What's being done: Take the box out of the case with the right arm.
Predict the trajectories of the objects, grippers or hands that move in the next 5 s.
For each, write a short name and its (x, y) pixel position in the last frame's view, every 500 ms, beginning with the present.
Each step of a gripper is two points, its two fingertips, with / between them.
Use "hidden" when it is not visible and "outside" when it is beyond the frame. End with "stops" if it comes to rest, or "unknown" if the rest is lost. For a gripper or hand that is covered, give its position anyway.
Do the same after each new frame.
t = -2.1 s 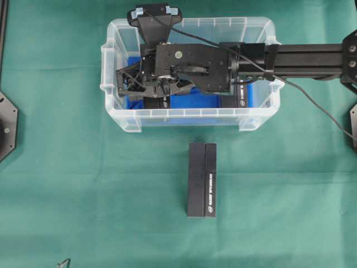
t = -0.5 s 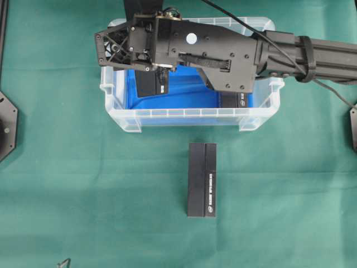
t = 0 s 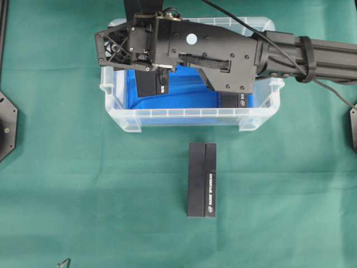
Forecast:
black rectangular box: (152, 50) (152, 49) (152, 47) (152, 46) (151, 71) (150, 96) (150, 132) (150, 164) (150, 167) (151, 174) (152, 178)
robot's right gripper: (128, 43)/(163, 44) (128, 42)/(163, 43) (128, 39)/(163, 40) (128, 38)/(163, 39) (126, 40)/(162, 41) (127, 85)/(163, 88) (133, 156)/(171, 157) (135, 170)/(173, 170) (138, 169)/(176, 169) (134, 170)/(169, 171) (136, 177)/(166, 177)

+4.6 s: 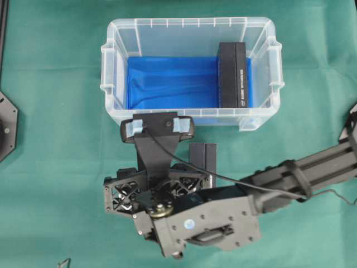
black rectangular box: (152, 175) (152, 179) (152, 181) stops
robot's right gripper: (137, 170)/(171, 171) (136, 175)/(166, 176) (137, 177)/(167, 179) (132, 182)/(170, 185) (138, 171)/(178, 173) (141, 157)/(185, 158) (167, 160)/(213, 156) (240, 159)/(285, 155) (309, 147)/(352, 145) (313, 141)/(356, 138) (310, 80)/(353, 76)

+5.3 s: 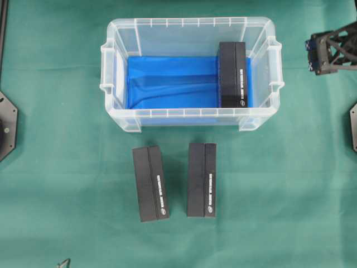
robot's right gripper: (309, 52)/(351, 49) (309, 51)/(351, 48) (309, 51)/(351, 48) (274, 55)/(315, 53) (220, 56)/(262, 53) stops

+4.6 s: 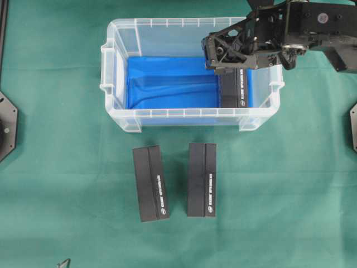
black rectangular box: (232, 75) (232, 75) (232, 75) (232, 75) (233, 75) (234, 74) (241, 68) (248, 54) (250, 46) stops
robot's right gripper: (218, 54)/(260, 52) (222, 57)/(263, 54) (219, 63)/(257, 62) (214, 73)/(250, 73) (217, 78)/(247, 79) (220, 79)/(246, 80) (227, 66)/(256, 67) (237, 41)/(270, 42) (236, 32)/(271, 34) stops

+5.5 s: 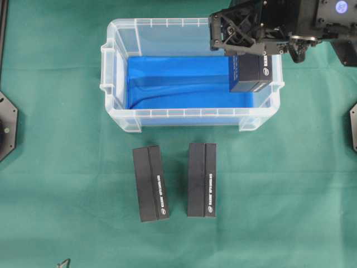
black rectangular box: (250, 44) (250, 45) (249, 55) (250, 87) (259, 135) (265, 162) (262, 166) (250, 176) (248, 180) (248, 181) (248, 183)
robot's right gripper: (236, 33)/(271, 34) (236, 33)/(271, 35) (234, 42)/(269, 42) (234, 81)/(269, 80) (248, 139)/(285, 138) (257, 153)/(294, 152) (257, 153)/(294, 152) (239, 171)/(272, 172) (240, 175)/(268, 178) (238, 176)/(268, 179) (234, 175)/(272, 179)

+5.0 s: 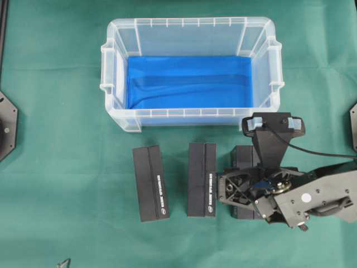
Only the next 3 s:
robot's right gripper: (234, 175)/(272, 179) (239, 161)/(283, 165) (245, 152)/(292, 155) (278, 152)/(325, 155) (327, 149)/outside (323, 133)/outside (312, 78)/(356, 77)

